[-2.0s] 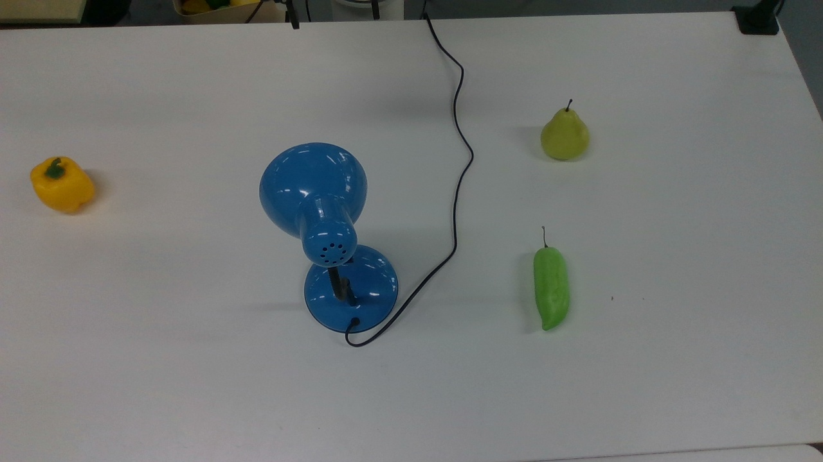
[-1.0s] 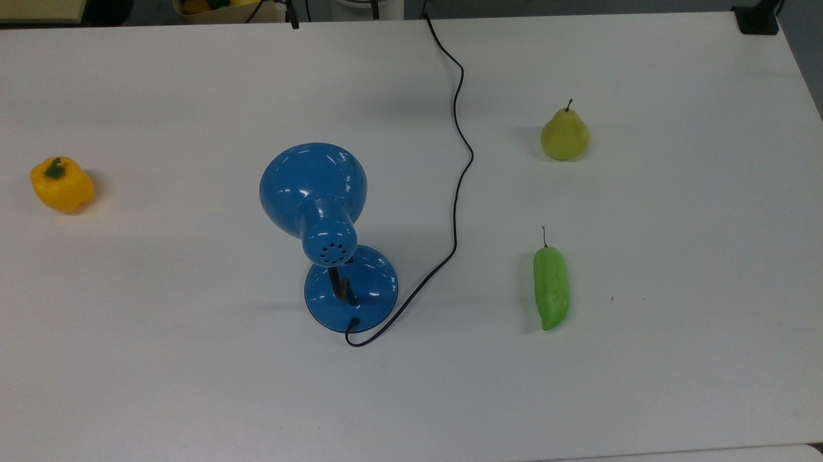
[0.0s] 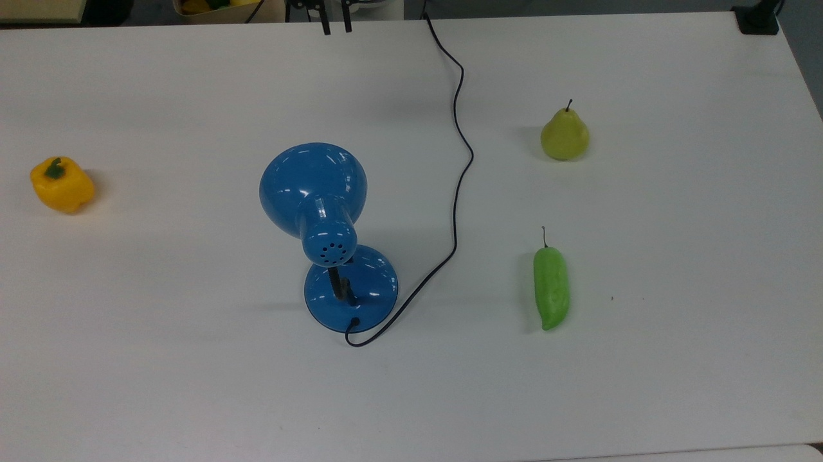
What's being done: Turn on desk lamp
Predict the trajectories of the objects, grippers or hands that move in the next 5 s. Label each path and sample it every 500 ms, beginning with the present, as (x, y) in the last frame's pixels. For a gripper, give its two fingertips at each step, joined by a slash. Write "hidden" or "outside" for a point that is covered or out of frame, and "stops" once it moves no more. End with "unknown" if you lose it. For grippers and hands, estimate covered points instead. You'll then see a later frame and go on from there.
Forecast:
black robot gripper: (327, 33)/(348, 31) (334, 35)/(346, 32) (339, 36)/(345, 35) (342, 48)/(348, 47) (341, 97)/(347, 97) (342, 144)/(348, 143) (343, 187)/(349, 185) (344, 221)/(350, 220) (345, 244)/(351, 243) (345, 257)/(351, 256) (345, 260)/(351, 259)

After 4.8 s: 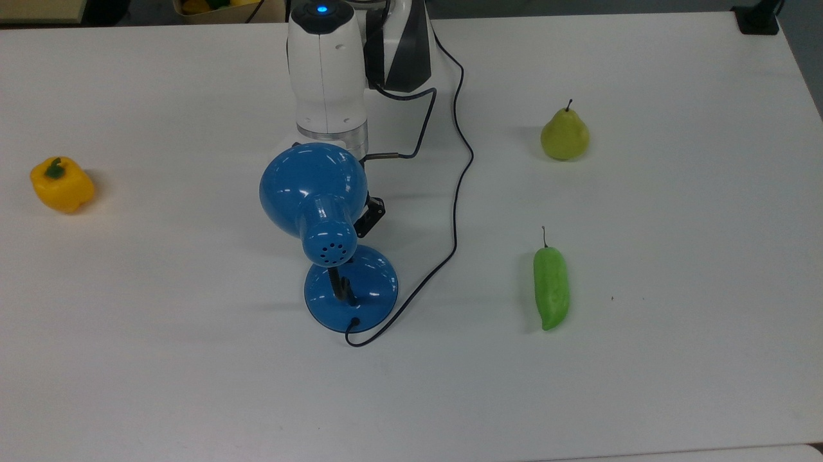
black robot gripper: (345, 259)/(351, 258) (345, 261)/(352, 260) (346, 263)/(352, 262) (346, 264)/(352, 263) (346, 262)/(352, 261) (346, 259)/(352, 258) (345, 209)/(355, 208) (325, 126)/(371, 123) (304, 42)/(375, 46) outside outside

